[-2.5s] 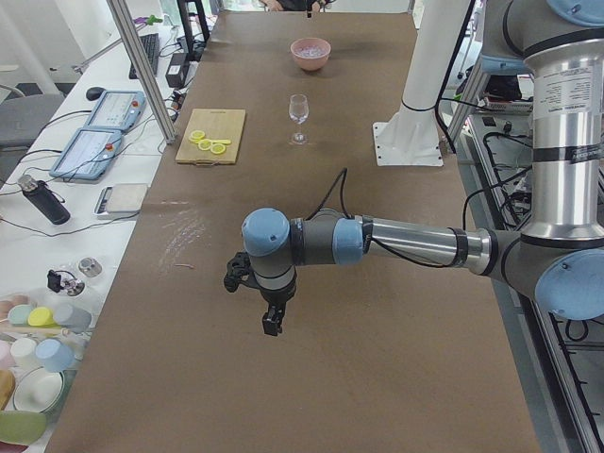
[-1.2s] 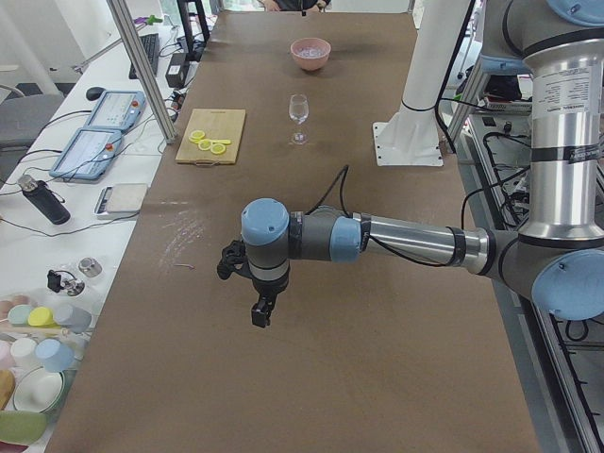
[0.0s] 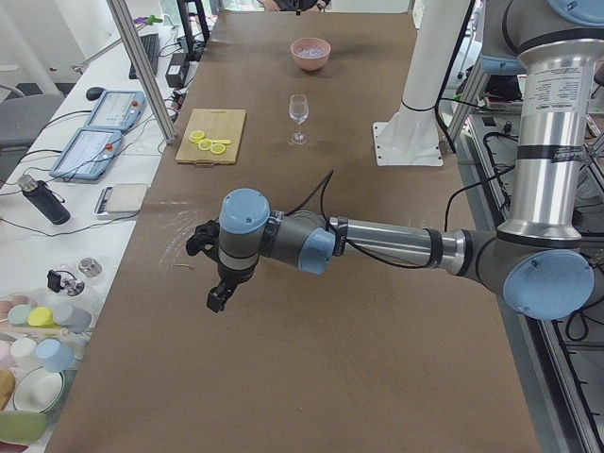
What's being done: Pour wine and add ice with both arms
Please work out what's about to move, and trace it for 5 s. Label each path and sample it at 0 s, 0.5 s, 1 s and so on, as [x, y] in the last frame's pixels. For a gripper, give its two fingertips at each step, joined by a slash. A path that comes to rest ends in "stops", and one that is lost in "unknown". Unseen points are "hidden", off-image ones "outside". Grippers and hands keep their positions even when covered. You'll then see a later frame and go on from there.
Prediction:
robot's left gripper: [220, 308]/[243, 281] [203, 302]/[229, 278] [207, 281]/[231, 258] [233, 271]/[253, 247] [237, 269]/[254, 247] [252, 263]/[267, 243] [262, 260]/[275, 241] [257, 261]/[270, 242] [255, 254]/[266, 235] [255, 253]/[266, 232] [253, 251]/[264, 230]

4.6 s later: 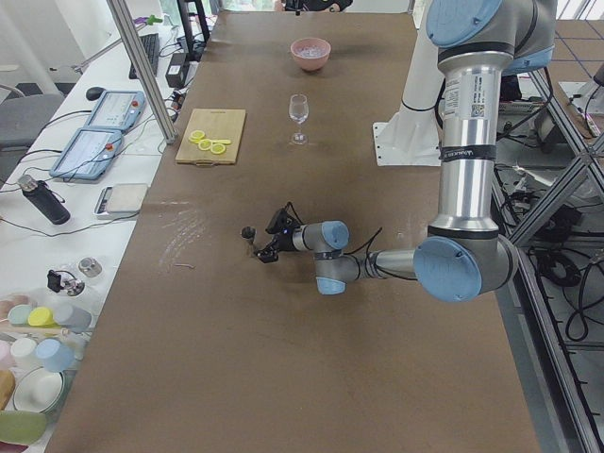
steel jigger: [250, 242] [250, 242] [250, 242] [250, 242] [250, 242] [250, 241] [249, 229] [247, 216] [253, 191] [267, 156] [278, 133]
robot's left gripper: [255, 253]/[266, 232] [252, 250]/[263, 230] [247, 251]/[258, 230] [244, 253]/[254, 232] [242, 252]/[252, 232] [242, 247]/[247, 236] [243, 245]/[246, 240] [242, 230]/[245, 225] [240, 198]/[243, 193] [259, 162]/[263, 158] [281, 133]/[286, 130]

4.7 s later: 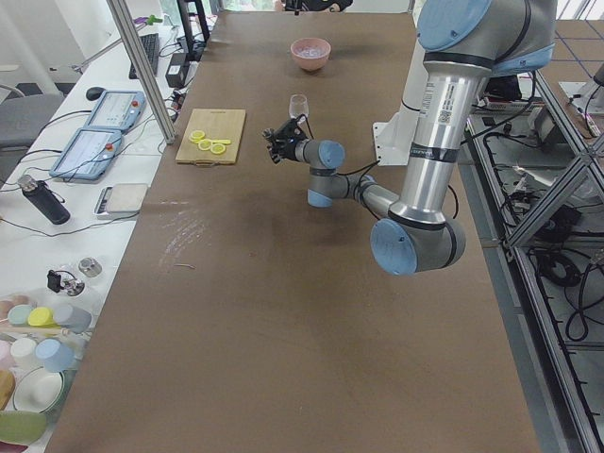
steel jigger: [272, 143] [281, 127] [291, 111] [301, 96] [301, 98] [300, 100] [300, 101] [300, 101] [301, 98] stops
robot's left gripper: [269, 148]/[272, 145] [287, 122]/[291, 120] [294, 110]/[298, 109] [296, 106]/[301, 105] [296, 108]/[301, 107] [294, 109]/[298, 109] [293, 110]/[297, 110] [294, 111]/[299, 111] [295, 109]/[299, 109] [296, 104]/[300, 104] [295, 103]/[299, 104]

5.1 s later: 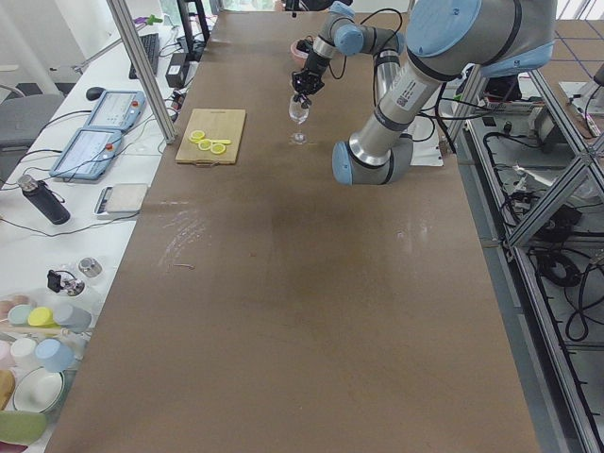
steel jigger: [301, 93] [301, 92] [301, 90] [302, 90] [303, 89] [299, 90] [293, 94] [280, 109] [271, 130] [271, 162] [266, 183]
robot's left gripper: [295, 103]/[299, 104] [296, 102]/[300, 103] [295, 101]/[299, 102] [294, 99]/[299, 101] [296, 97]/[300, 99] [294, 95]/[298, 96] [285, 99]/[289, 99] [274, 112]/[279, 112] [265, 139]/[269, 137] [265, 172]/[268, 169] [266, 190]/[269, 185]

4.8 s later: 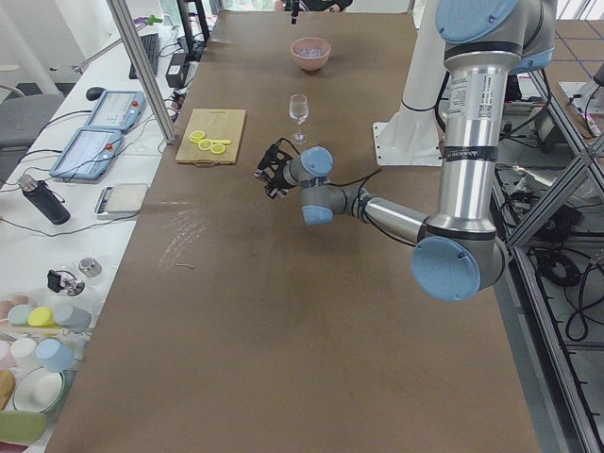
steel jigger: [271, 184] [257, 179] [247, 180] [243, 191] [239, 202] [238, 212] [242, 219] [243, 219] [245, 220] [247, 218] [249, 216]
robot's left gripper: [267, 188]/[270, 183] [257, 183]/[260, 178] [238, 188]/[241, 183] [227, 212]/[230, 208] [229, 211]/[232, 207] [233, 220]/[235, 216] [236, 227]/[238, 222] [240, 231]/[243, 226] [240, 229]/[243, 225] [244, 221]/[247, 216] [245, 214]/[249, 210]

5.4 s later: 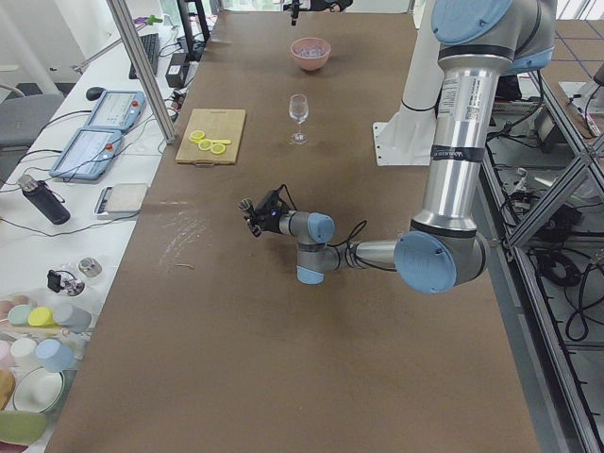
steel jigger: [251, 214] [252, 218] [253, 222] [254, 225] [257, 227] stops
robot's left gripper: [246, 218]/[249, 214] [245, 222]/[249, 218] [247, 227]/[250, 223] [249, 228]/[253, 224] [249, 227]/[254, 222] [248, 228]/[256, 221] [247, 233]/[262, 218] [248, 233]/[264, 217] [249, 232]/[267, 216] [243, 228]/[262, 211] [236, 217]/[254, 198]

